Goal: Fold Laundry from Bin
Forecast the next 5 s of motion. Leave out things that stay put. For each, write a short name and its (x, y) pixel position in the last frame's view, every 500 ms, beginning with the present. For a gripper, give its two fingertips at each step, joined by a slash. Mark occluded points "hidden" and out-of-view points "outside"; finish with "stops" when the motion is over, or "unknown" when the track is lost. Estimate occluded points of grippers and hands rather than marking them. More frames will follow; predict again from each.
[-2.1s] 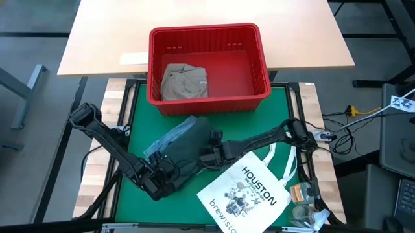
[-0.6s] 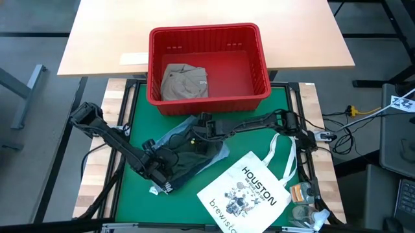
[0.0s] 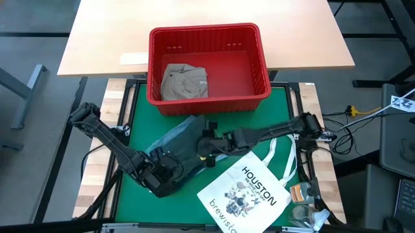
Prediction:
robot's left gripper: (175, 169)/(175, 170) (177, 179)/(177, 180) (173, 183)/(173, 183) (171, 191)/(171, 192) (190, 185)/(190, 187) (208, 167)/(208, 168) (211, 160)/(212, 161) (214, 157)/(214, 158) (219, 131)/(219, 132) (204, 95)/(205, 98) (186, 73)/(189, 76)
robot's right gripper: (197, 145)/(198, 136) (209, 156)/(209, 146) (217, 149)/(217, 141) (216, 149)/(216, 140) (224, 143)/(223, 134) (230, 137)/(230, 127) (230, 137)/(230, 127) (240, 132)/(240, 122) (246, 129)/(247, 119) stops

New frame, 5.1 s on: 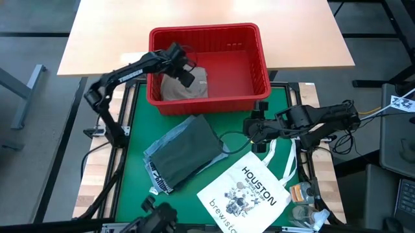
beige boxer briefs: (184, 84) (184, 84) (184, 84) (185, 84) (186, 84) (202, 82) (214, 68) (227, 79) (230, 87) (233, 95) (233, 100)
robot's left gripper: (184, 75)/(187, 77) (178, 95)/(181, 97) (178, 97)/(181, 99) (179, 96)/(182, 98) (184, 95)/(184, 95) (206, 78)/(206, 78) (218, 53)/(218, 53) (229, 60)/(229, 60) (234, 85)/(234, 85) (240, 102)/(240, 102) (240, 109)/(240, 109)
robot's right gripper: (245, 130)/(245, 120) (244, 130)/(245, 120) (241, 130)/(243, 120) (242, 130)/(243, 120) (242, 130)/(243, 120) (242, 130)/(243, 120) (242, 130)/(243, 120) (255, 116)/(258, 106) (272, 99)/(277, 89) (265, 105)/(269, 95) (255, 111)/(258, 101)

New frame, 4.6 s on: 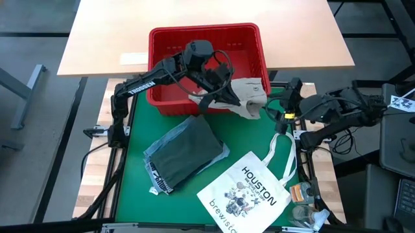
beige boxer briefs: (234, 97) (232, 100) (237, 100) (258, 86) (276, 76) (278, 76) stops
robot's left gripper: (240, 105)/(240, 105) (240, 109)/(240, 109) (244, 93)/(243, 96) (239, 76)/(238, 82) (238, 72)/(237, 78) (223, 101)/(223, 107) (236, 128)/(236, 133) (258, 131)/(259, 136) (251, 132)/(251, 137) (227, 115)/(228, 121) (213, 121)/(215, 126)
robot's right gripper: (262, 106)/(267, 96) (254, 110)/(256, 102) (259, 96)/(259, 96) (286, 69)/(286, 68) (310, 37)/(311, 37) (312, 36)/(312, 35) (312, 36)/(312, 35) (311, 39)/(312, 38) stops

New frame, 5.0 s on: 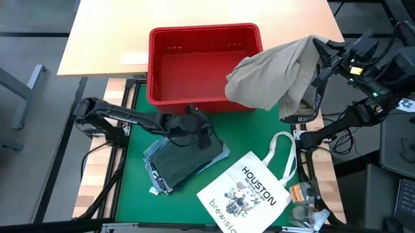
beige boxer briefs: (280, 78) (280, 78) (280, 78) (279, 79) (279, 80) (277, 82) (273, 85) stops
robot's left gripper: (213, 121)/(215, 126) (222, 129)/(224, 133) (239, 127)/(241, 131) (248, 115)/(250, 118) (246, 108)/(249, 110) (247, 109)/(249, 111) (248, 112)/(250, 115) (249, 116)/(251, 119) (251, 121)/(253, 125) (249, 119)/(251, 123) (248, 113)/(250, 117)
robot's right gripper: (314, 39)/(314, 39) (313, 40)/(314, 39) (313, 40)/(314, 39) (312, 41)/(312, 40) (312, 41)/(312, 40) (307, 44)/(307, 44) (300, 50)/(301, 50) stops

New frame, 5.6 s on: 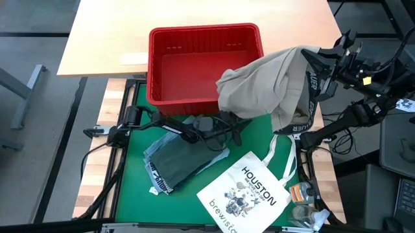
beige boxer briefs: (272, 88) (273, 89) (274, 90) (267, 100) (253, 117) (239, 134) (233, 163) (233, 183) (232, 177) (230, 163) (232, 156)
robot's left gripper: (250, 116)/(252, 120) (250, 116)/(251, 116) (228, 101)/(228, 101) (169, 90)/(169, 90) (152, 107)/(152, 107) (156, 127)/(156, 127) (149, 158)/(149, 158) (134, 172)/(134, 172) (156, 154)/(156, 154) (170, 144)/(170, 144) (175, 131)/(175, 131)
robot's right gripper: (303, 51)/(303, 50) (309, 48)/(310, 47) (334, 46)/(334, 45) (347, 81)/(347, 81) (327, 105)/(326, 105) (302, 114)/(301, 114) (288, 151)/(288, 151) (309, 200)/(308, 199) (286, 164)/(286, 163) (276, 141)/(276, 141) (275, 125)/(275, 124)

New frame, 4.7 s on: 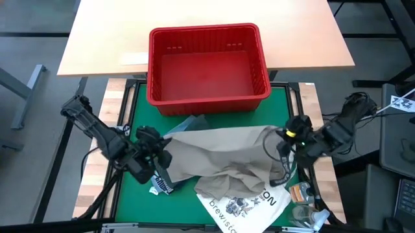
robot's left gripper: (171, 139)/(171, 139) (176, 131)/(176, 131) stops
robot's right gripper: (275, 133)/(276, 133) (275, 124)/(276, 124) (276, 130)/(278, 129) (277, 138)/(282, 135) (278, 138)/(283, 134) (268, 134)/(273, 130) (260, 118)/(264, 116) (261, 118)/(265, 116) (258, 120)/(262, 118) stops

